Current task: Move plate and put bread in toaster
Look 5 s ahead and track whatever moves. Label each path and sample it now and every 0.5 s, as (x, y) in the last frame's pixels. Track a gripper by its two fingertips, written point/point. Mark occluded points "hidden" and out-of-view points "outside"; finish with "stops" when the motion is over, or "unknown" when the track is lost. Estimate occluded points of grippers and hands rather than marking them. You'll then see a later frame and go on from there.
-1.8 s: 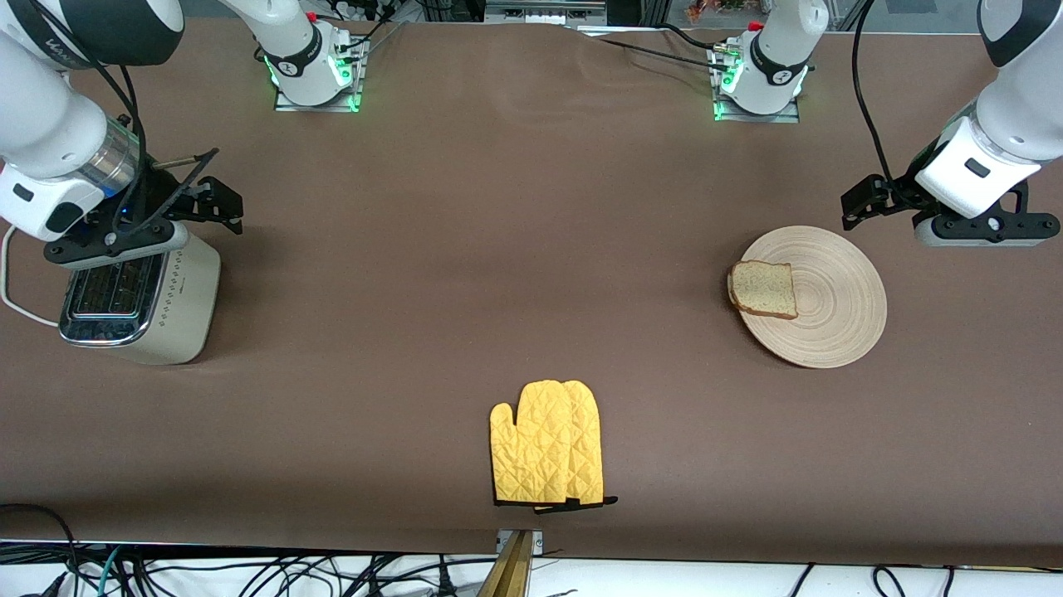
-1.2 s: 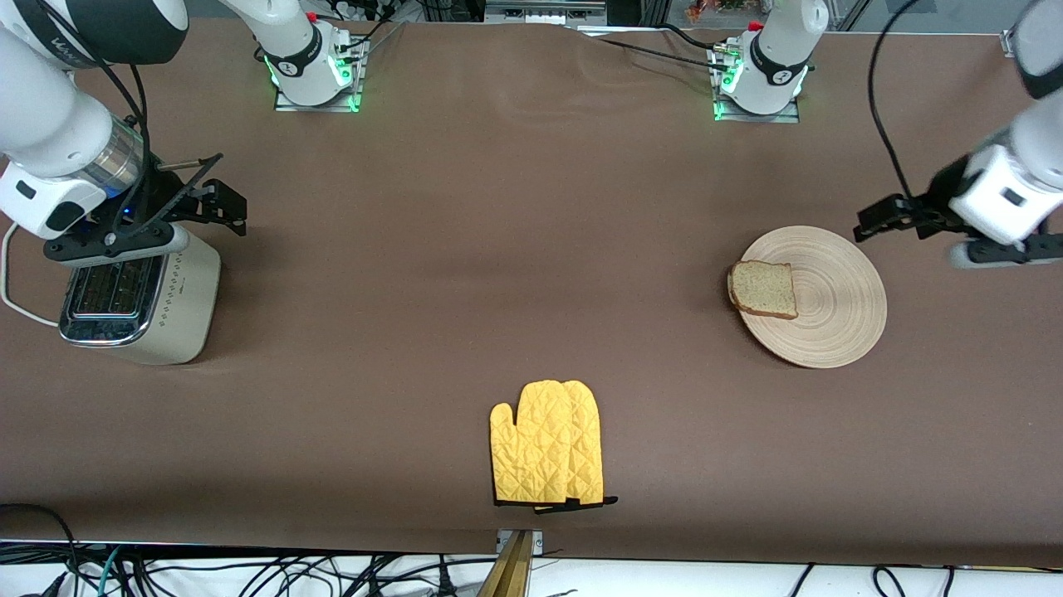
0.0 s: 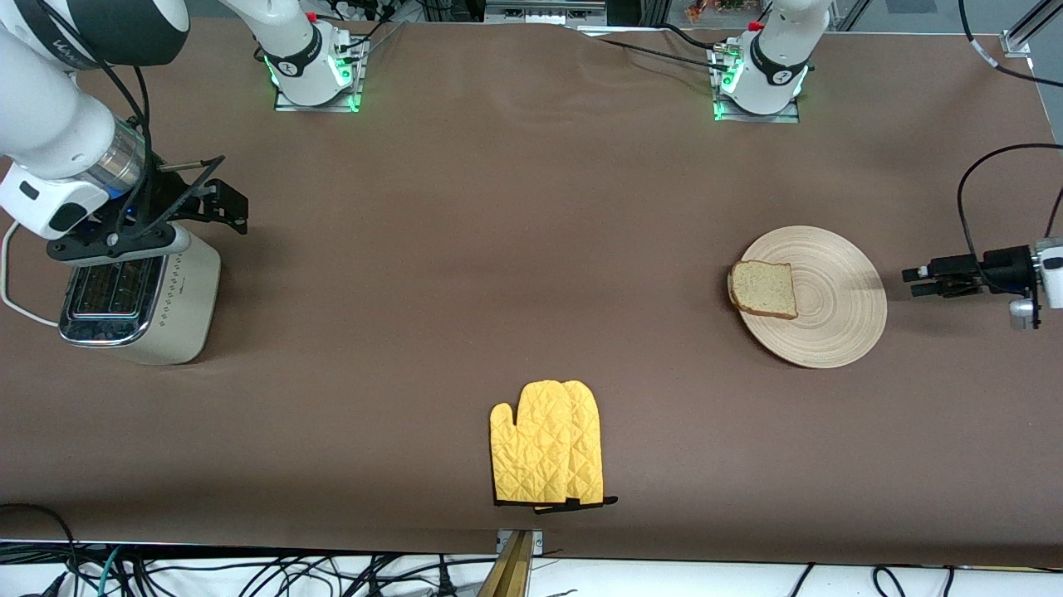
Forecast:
round wooden plate: (811, 297) (811, 297) (811, 297) (811, 297) (801, 301) (750, 304) (684, 306) (609, 305) (563, 300) stops
slice of bread: (762, 289) (762, 289) (762, 289) (762, 289) (751, 310) (696, 313) (627, 314) (552, 314) (507, 305) (504, 298) (502, 297)
robot's left gripper: (904, 276)/(913, 290) (894, 287)/(898, 300) (877, 295)/(878, 306) (861, 302)/(862, 306) (857, 306)/(857, 306) (809, 317)/(809, 317) (741, 325)/(742, 325) (661, 322)/(662, 322) (614, 313)/(616, 314) stops

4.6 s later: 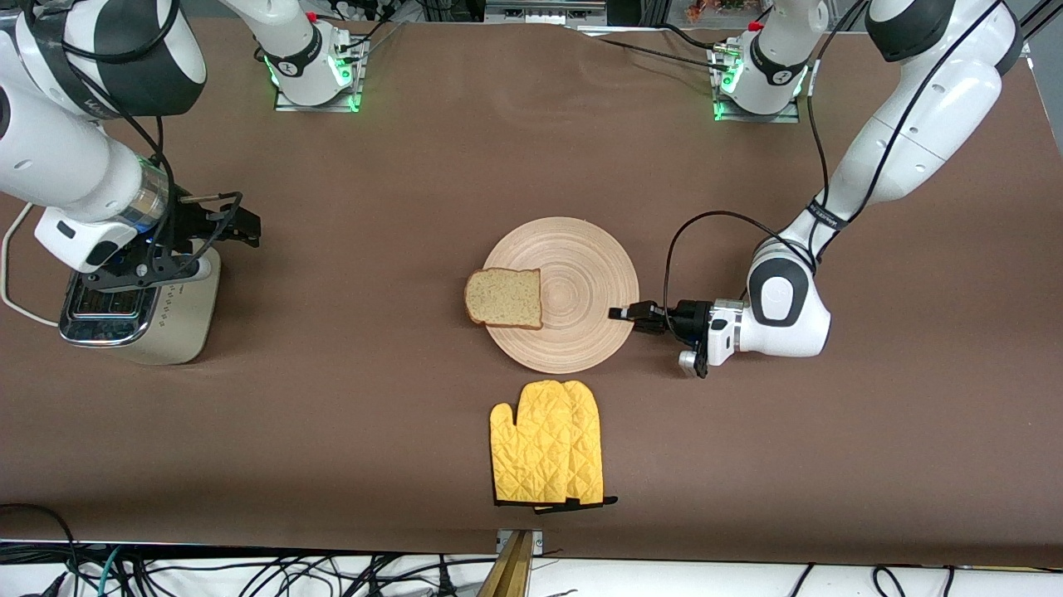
robot's left gripper: (610, 313)/(611, 314) (606, 312)/(607, 314) (594, 310)/(595, 312) (589, 311)/(590, 312) (590, 311)/(594, 314) (595, 309)/(606, 322) (671, 317)/(687, 340) (756, 319)/(781, 347) (838, 317)/(889, 341) (879, 264)/(946, 286) (875, 254)/(941, 266)
robot's right gripper: (193, 250)/(254, 242) (193, 250)/(254, 242) (193, 250)/(254, 242) (193, 250)/(254, 242) (195, 250)/(255, 242) (201, 250)/(261, 241) (287, 257)/(343, 250) (395, 280)/(441, 275) (425, 293)/(466, 289) (434, 297)/(473, 295) (445, 298)/(474, 298)

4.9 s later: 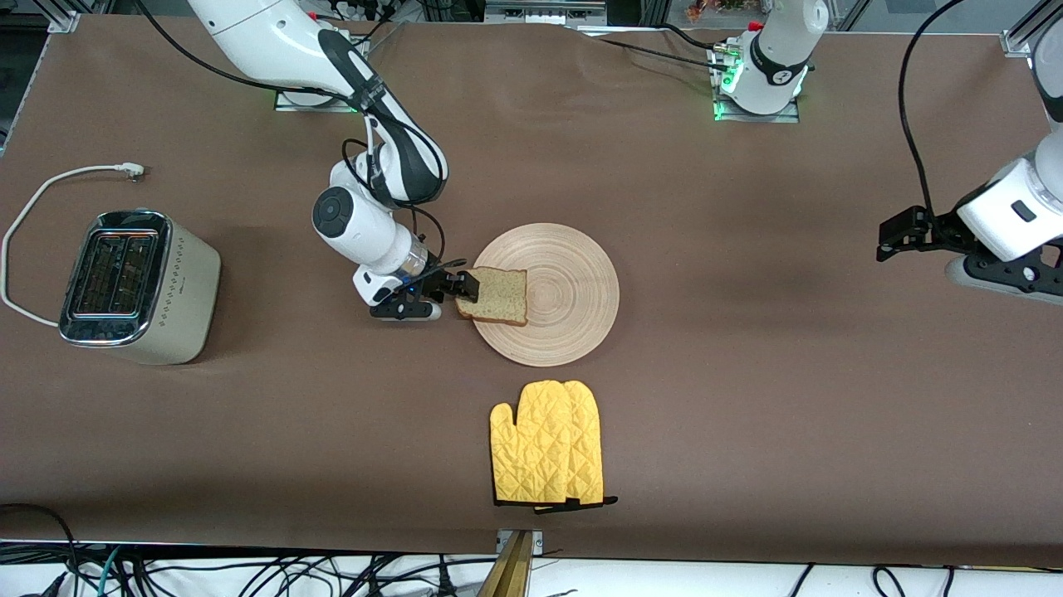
slice of bread: (492, 295) (494, 294) (496, 292) (453, 271) (319, 264) (216, 260) (145, 256) (81, 253) (93, 264) (106, 270) (119, 275)
robot's left gripper: (880, 255)/(946, 268) (858, 233)/(923, 242) stops
robot's right gripper: (442, 298)/(475, 297) (458, 298)/(470, 298) (465, 298)/(469, 298) (434, 273)/(438, 272) (291, 258)/(296, 257) (125, 265)/(131, 264) (38, 247)/(45, 247) (45, 260)/(51, 260) (55, 267)/(61, 267) (63, 280)/(69, 280) (60, 285)/(93, 286)

